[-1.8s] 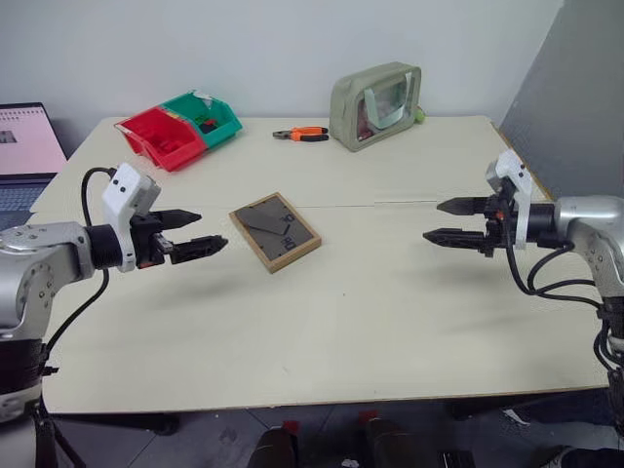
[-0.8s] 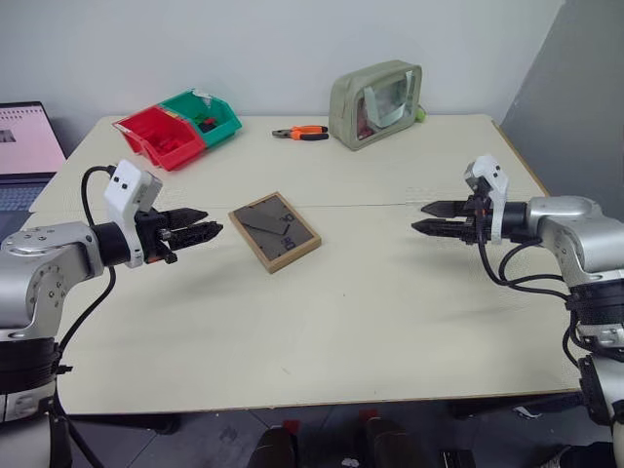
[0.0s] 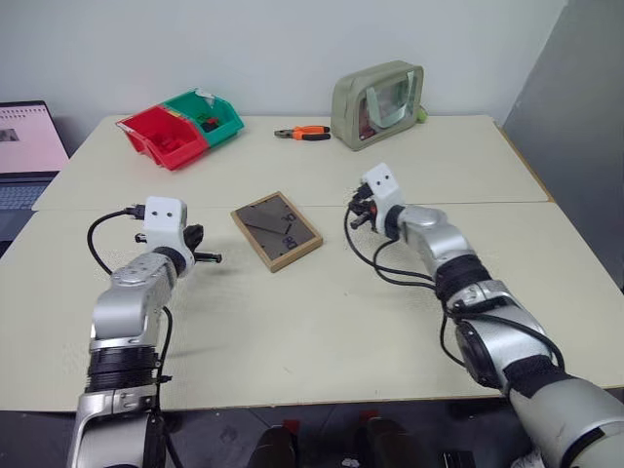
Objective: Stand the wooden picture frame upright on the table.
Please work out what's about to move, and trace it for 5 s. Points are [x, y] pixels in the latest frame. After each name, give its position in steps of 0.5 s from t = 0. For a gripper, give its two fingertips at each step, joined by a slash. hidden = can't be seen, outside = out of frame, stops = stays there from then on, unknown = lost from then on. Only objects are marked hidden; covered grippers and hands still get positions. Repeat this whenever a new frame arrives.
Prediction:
wooden picture frame: [275, 232] [274, 233] [275, 236] [277, 240] [280, 242] [292, 249] [314, 264] [329, 275] [331, 282] stops
left gripper: [196, 227]/[200, 228] [227, 240]/[231, 241] [243, 251]/[246, 253] [244, 252]/[247, 254] [244, 248]/[247, 250] [256, 257]/[259, 259] [278, 269]/[281, 271] [292, 280]/[295, 282] [286, 297]/[288, 298] [274, 300]/[276, 298] [281, 300]/[283, 297]
right gripper: [355, 198]/[353, 201] [323, 216]/[320, 219] [314, 234]/[312, 237] [315, 242]/[313, 245] [314, 238]/[312, 241] [327, 249]/[325, 252] [350, 270]/[348, 273] [366, 282]/[364, 285] [379, 280]/[378, 283] [378, 275]/[376, 278] [373, 276]/[371, 279]

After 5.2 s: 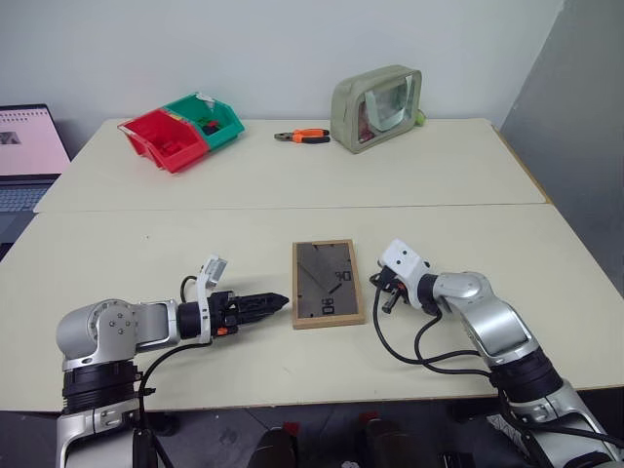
wooden picture frame: [329, 283] [324, 284] [318, 284] [323, 280] [309, 235] [306, 229] [312, 230] [321, 233] [325, 239] [330, 246] [334, 248]
left gripper: [287, 302]/[290, 299] [301, 309]/[313, 299] [316, 313]/[326, 306] [326, 315]/[334, 310] [322, 275]/[328, 272] [314, 273]/[320, 269] [319, 276]/[325, 273] [326, 279]/[331, 277] [326, 284]/[331, 282] stops
right gripper: [371, 277]/[370, 280] [360, 282]/[358, 285] [355, 284]/[353, 287] [363, 281]/[361, 285] [401, 244]/[393, 255] [349, 197]/[333, 222] [313, 199]/[302, 231] [316, 220]/[312, 258] [334, 206]/[326, 245] [351, 192]/[340, 231] [360, 188]/[350, 223]

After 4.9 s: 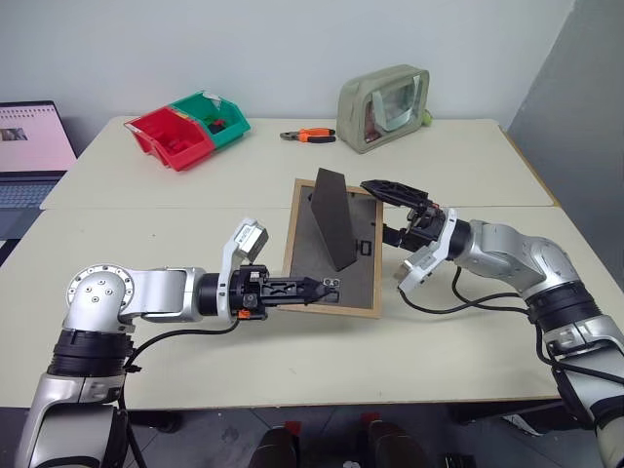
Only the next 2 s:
wooden picture frame: [333, 248] [334, 251] [336, 249] [299, 225] [268, 244]
left gripper: [327, 292]/[332, 290] [313, 268]/[319, 264] [277, 233]/[284, 219] [232, 246]/[262, 253] [218, 261]/[254, 277]
right gripper: [360, 184]/[349, 221] [359, 205]/[352, 231] [361, 219]/[358, 239] [314, 239]/[307, 252] [284, 264]/[277, 276]

